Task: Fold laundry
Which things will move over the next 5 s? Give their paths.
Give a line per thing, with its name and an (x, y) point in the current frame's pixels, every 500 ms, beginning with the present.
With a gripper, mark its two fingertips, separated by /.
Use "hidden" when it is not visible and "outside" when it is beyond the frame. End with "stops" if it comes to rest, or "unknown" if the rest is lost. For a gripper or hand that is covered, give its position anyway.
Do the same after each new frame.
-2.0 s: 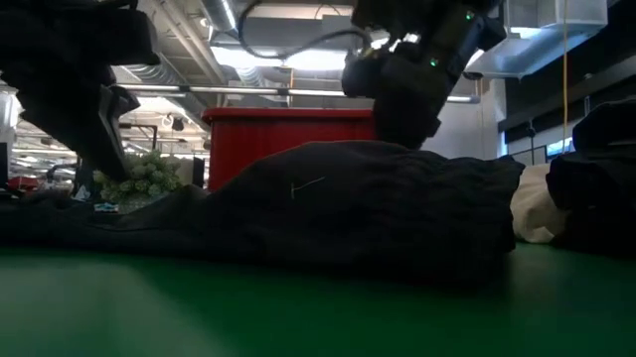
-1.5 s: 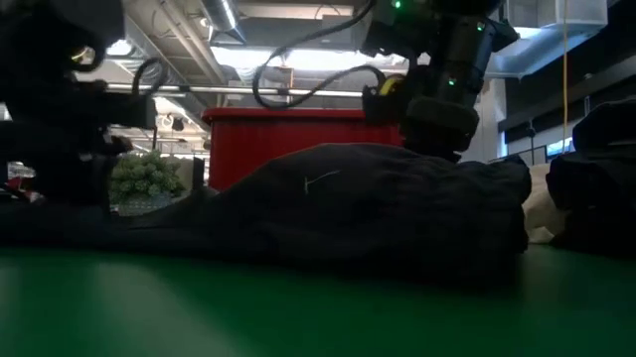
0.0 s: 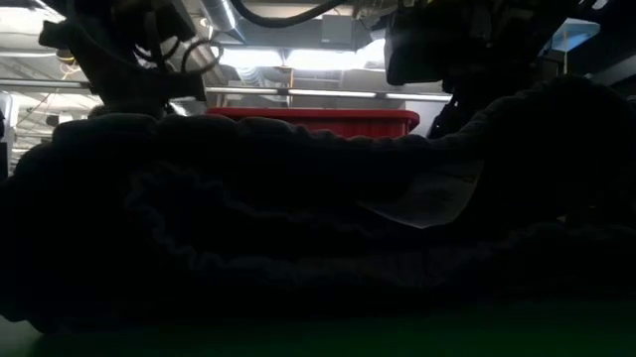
dark navy shorts: (318, 210) (318, 210) (318, 210) (311, 210) (265, 202) (206, 190) (197, 190) stops
left gripper: (159, 203)/(141, 203) (192, 130)/(160, 135) (211, 129)/(173, 137) (177, 193)/(145, 195) (158, 219)/(134, 219) (150, 220)/(133, 220) (157, 213)/(131, 213) (172, 187)/(143, 187) (184, 161)/(154, 161) (196, 131)/(166, 131) (203, 104)/(173, 104)
right gripper: (442, 203)/(459, 203) (388, 156)/(408, 162) (346, 159)/(370, 165) (365, 205)/(386, 206) (378, 226)/(396, 226) (382, 230)/(397, 230) (363, 221)/(383, 222) (328, 188)/(352, 192) (329, 161)/(357, 164) (321, 116)/(353, 126) (306, 84)/(326, 93)

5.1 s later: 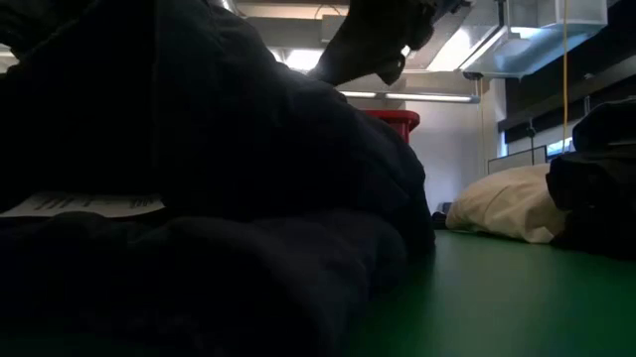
left gripper: (204, 99)/(174, 99) (204, 85)/(174, 85) (202, 74)/(172, 74) (193, 71)/(163, 71) (189, 71)/(159, 71) (185, 71)/(155, 71) (184, 71)/(154, 71) (181, 74)/(151, 74) (179, 74)/(149, 74) (174, 72)/(145, 72) (170, 70)/(140, 70)
right gripper: (304, 79)/(320, 87) (324, 57)/(330, 68) (337, 34)/(342, 45) (361, 51)/(367, 64) (360, 50)/(366, 61) (359, 48)/(365, 59) (359, 48)/(365, 59) (368, 65)/(374, 76) (370, 60)/(376, 70) (363, 51)/(369, 61) (357, 42)/(363, 52)

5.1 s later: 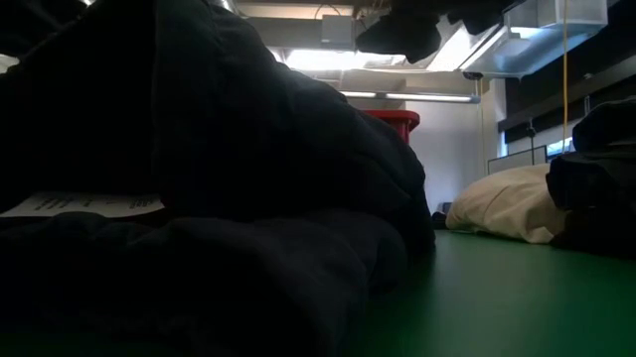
left gripper: (169, 69)/(139, 69) (165, 67)/(135, 67) (159, 65)/(129, 65) (155, 72)/(124, 72) (150, 82)/(116, 82) (136, 110)/(97, 110) (146, 110)/(107, 110) (121, 129)/(81, 125) (98, 150)/(51, 145) (89, 154)/(40, 149) (38, 164)/(26, 164)
right gripper: (356, 41)/(362, 51) (362, 52)/(368, 63) (369, 84)/(377, 96) (354, 75)/(362, 87) (316, 54)/(327, 67) (311, 62)/(321, 76) (302, 70)/(315, 83) (318, 90)/(413, 72) (311, 110)/(445, 141) (273, 84)/(360, 114) (323, 188)/(383, 322)

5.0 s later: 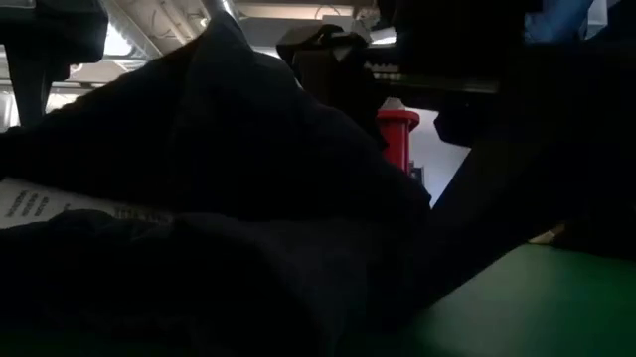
dark navy shorts: (199, 201) (181, 198) (175, 183) (173, 184) (173, 184) (175, 182) (175, 179) (182, 177) (186, 173) (189, 161) (191, 146)
left gripper: (38, 164)/(26, 164) (44, 167)/(34, 167) (15, 174)/(0, 174) (8, 183)/(0, 183) (8, 193)/(0, 193) (10, 198)/(0, 203) (22, 190)/(12, 203) (37, 184)/(28, 198) (51, 176)/(45, 188) (70, 148)/(65, 161) (89, 116)/(85, 129)
right gripper: (323, 188)/(383, 322) (283, 183)/(313, 302) (278, 174)/(288, 273) (276, 174)/(286, 268) (276, 174)/(286, 268) (276, 174)/(286, 266) (278, 178)/(284, 251) (278, 182)/(281, 216) (276, 172)/(278, 193) (269, 128)/(271, 149) (263, 76)/(265, 96)

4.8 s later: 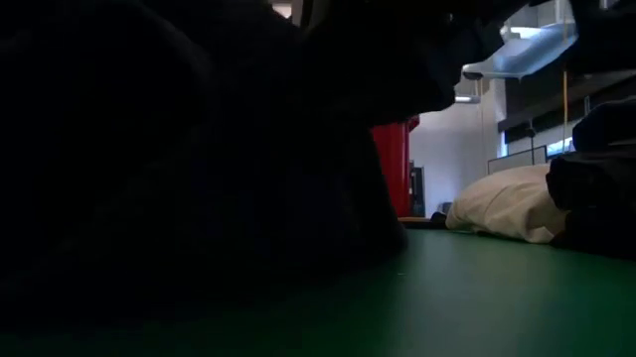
dark navy shorts: (189, 151) (195, 138) (201, 126) (220, 123) (241, 127) (250, 130) (252, 133) (254, 136) (254, 146) stops
left gripper: (84, 124)/(79, 137) (97, 103)/(93, 116) (109, 83)/(106, 96) (135, 68)/(133, 81) (168, 70)/(165, 83) (182, 78)/(178, 92) (185, 87)/(181, 100) (187, 97)/(183, 111) (185, 106)/(181, 119) stops
right gripper: (258, 84)/(260, 104) (271, 64)/(273, 83) (283, 43)/(285, 63) (306, 33)/(307, 52) (321, 44)/(321, 61) (323, 55)/(323, 72) (323, 59)/(323, 76) (323, 64)/(323, 81) (314, 79)/(314, 95) (314, 79)/(314, 95) (310, 69)/(310, 85)

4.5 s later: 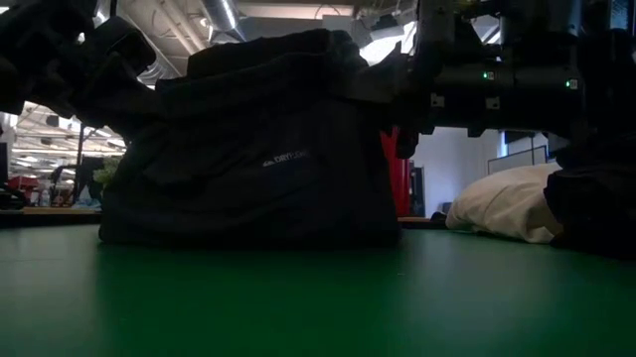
left gripper: (185, 106)/(181, 119) (184, 105)/(180, 118) (183, 103)/(179, 117) (185, 103)/(181, 117) (190, 104)/(186, 118) (195, 109)/(191, 122) (201, 119)/(197, 131) (198, 121)/(194, 133) (196, 124)/(192, 136) stops
right gripper: (314, 79)/(314, 95) (310, 69)/(310, 85) (306, 58)/(306, 74) (305, 55)/(305, 70) (308, 63)/(308, 78) (309, 73)/(309, 88) (306, 87)/(306, 102) (299, 92)/(299, 106) (298, 95)/(298, 109) stops

